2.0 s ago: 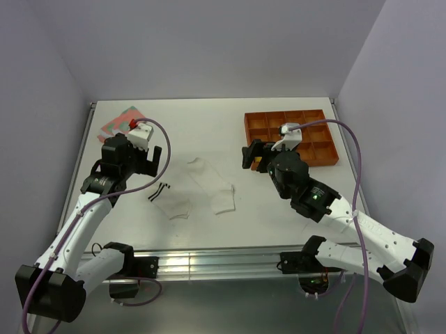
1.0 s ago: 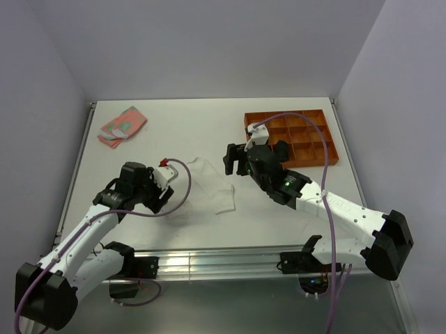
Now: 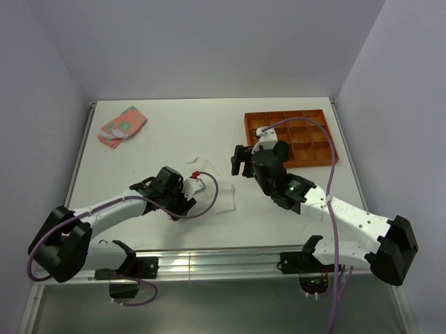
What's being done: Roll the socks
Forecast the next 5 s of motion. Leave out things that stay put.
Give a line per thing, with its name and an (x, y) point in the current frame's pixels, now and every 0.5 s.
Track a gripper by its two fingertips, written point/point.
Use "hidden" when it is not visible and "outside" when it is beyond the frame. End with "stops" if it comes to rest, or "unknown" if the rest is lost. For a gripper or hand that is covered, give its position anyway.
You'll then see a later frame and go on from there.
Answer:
white sock with black stripes: (171, 202) (172, 200) (174, 196) (177, 197) (182, 200) (186, 202) (189, 204) (188, 205) (185, 210) stops
plain white sock: (213, 184) (213, 184) (213, 184) (213, 184) (213, 184) (218, 180) (223, 175) stops
robot's left gripper: (180, 204)/(186, 214) (181, 207)/(184, 214) (188, 197)/(189, 199) (187, 202)/(187, 202) (189, 202)/(189, 202) (191, 204)/(191, 205) (195, 213)/(195, 213) (191, 211)/(191, 211) (186, 218)/(186, 218) stops
robot's right gripper: (232, 158)/(253, 156) (234, 158)/(254, 156) (236, 157)/(257, 156) (221, 176)/(236, 174) (210, 187)/(218, 186) (219, 177)/(226, 178) (221, 166)/(229, 167) (214, 176)/(222, 175) (192, 198)/(200, 193) (197, 213)/(204, 206) (190, 223)/(196, 216)

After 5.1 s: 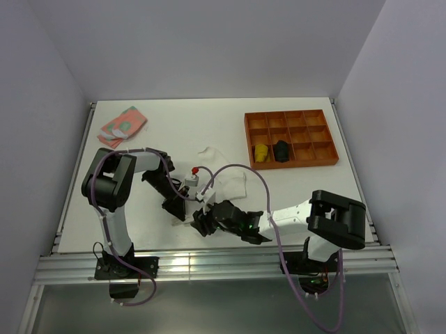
white sock with black stripes: (184, 213) (184, 213) (183, 213) (183, 213) (183, 213) (183, 211) (183, 209) (181, 208) (181, 202) (186, 195) (192, 196)
robot's left gripper: (185, 219)/(185, 219) (185, 220)/(185, 220) (185, 220)/(185, 220) (185, 220)/(185, 220) (185, 220)/(185, 220) (187, 215)/(186, 216) (185, 201)/(185, 204) (174, 187)/(175, 191) (168, 181)/(171, 189) (171, 188)/(175, 200) (176, 188)/(180, 203)
robot's right gripper: (191, 223)/(197, 215) (192, 222)/(199, 214) (188, 222)/(195, 213) (187, 222)/(193, 214) (186, 220)/(188, 217) (188, 217)/(188, 217) (189, 217)/(189, 217) (188, 218)/(188, 218) (189, 213)/(189, 213) (188, 207)/(188, 207) (193, 207)/(194, 207)

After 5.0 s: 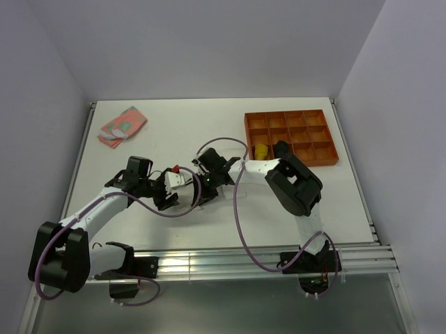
white sock with black stripes: (192, 196) (192, 197) (192, 197) (192, 198) (192, 199) (189, 203) (181, 204) (182, 202) (182, 202) (182, 202) (180, 207)
robot's left gripper: (176, 187)/(179, 202) (183, 191)/(185, 207) (185, 194)/(187, 209) (186, 202)/(187, 207) (187, 207)/(187, 207) (183, 207)/(183, 207) (180, 210)/(180, 210) (179, 215)/(179, 215) (179, 216)/(179, 216) (179, 215)/(179, 216) (179, 190)/(180, 194)
robot's right gripper: (194, 206)/(194, 206) (193, 207)/(193, 207) (193, 207)/(193, 207) (193, 207)/(193, 207) (198, 206)/(203, 206) (204, 207)/(211, 205) (183, 215)/(189, 209) (178, 221)/(182, 215) (178, 223)/(182, 216) (180, 218)/(181, 218) (181, 219)/(181, 218)

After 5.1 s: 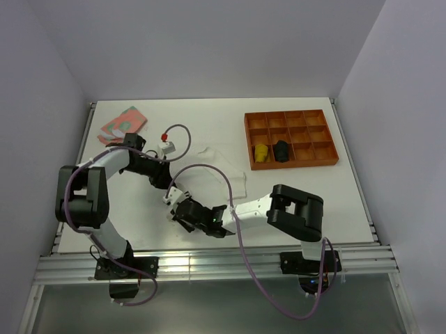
robot's left gripper: (175, 185)/(177, 188) (155, 167)/(158, 170) (162, 181)/(166, 190) (172, 194)/(175, 207) (177, 198)/(179, 211) (179, 205)/(180, 210) (182, 209)/(182, 209) (180, 209)/(180, 209) (179, 212)/(179, 212) stops
robot's right gripper: (181, 219)/(181, 219) (183, 218)/(183, 217) (183, 210)/(183, 210) (183, 211)/(183, 211) (182, 210)/(183, 210) (182, 210)/(183, 210) (185, 210)/(189, 209) (201, 202)/(209, 200) (186, 209)/(194, 202) (178, 218)/(185, 209) (180, 219)/(185, 212)

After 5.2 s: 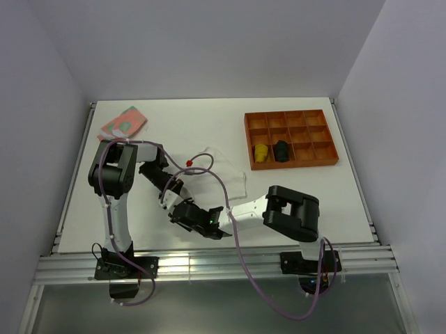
white sock with black stripes: (180, 202) (179, 205) (182, 204) (186, 198) (187, 199) (188, 199) (189, 199) (191, 201) (192, 203) stops
robot's left gripper: (180, 214)/(180, 214) (180, 189)/(181, 191) (155, 166)/(160, 170) (151, 172)/(159, 181) (162, 183)/(170, 200) (173, 190)/(180, 207) (179, 197)/(183, 213) (183, 197)/(185, 213) (187, 201)/(187, 214) (188, 204)/(188, 213) (188, 211)/(188, 211)
robot's right gripper: (182, 217)/(183, 215) (182, 216)/(183, 214) (184, 213)/(185, 212) (183, 207)/(184, 207) (187, 205)/(188, 205) (189, 205)/(189, 205) (189, 206)/(189, 206) (191, 207)/(191, 207) (193, 211)/(194, 211) stops

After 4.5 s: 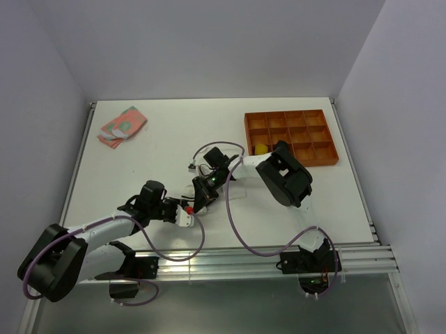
white sock with black stripes: (193, 204) (194, 206) (197, 208) (191, 207) (185, 208) (180, 206) hidden hidden hidden (183, 205) (185, 202)
robot's left gripper: (188, 205)/(187, 213) (188, 211)/(188, 211) (191, 217)/(191, 217) (184, 212)/(184, 212) (180, 212)/(180, 212) (179, 212)/(179, 212) (179, 212)/(179, 212) (179, 211)/(179, 211) (180, 201)/(180, 203) (162, 163)/(165, 166) (147, 164)/(154, 171)
robot's right gripper: (194, 212)/(195, 212) (195, 213)/(196, 213) (197, 205)/(204, 204) (213, 201)/(222, 200) (194, 207)/(202, 200) (185, 212)/(192, 203) (181, 219)/(187, 209) (184, 215)/(188, 207) (186, 211)/(186, 210) (186, 211)/(187, 210) (187, 206)/(188, 205)

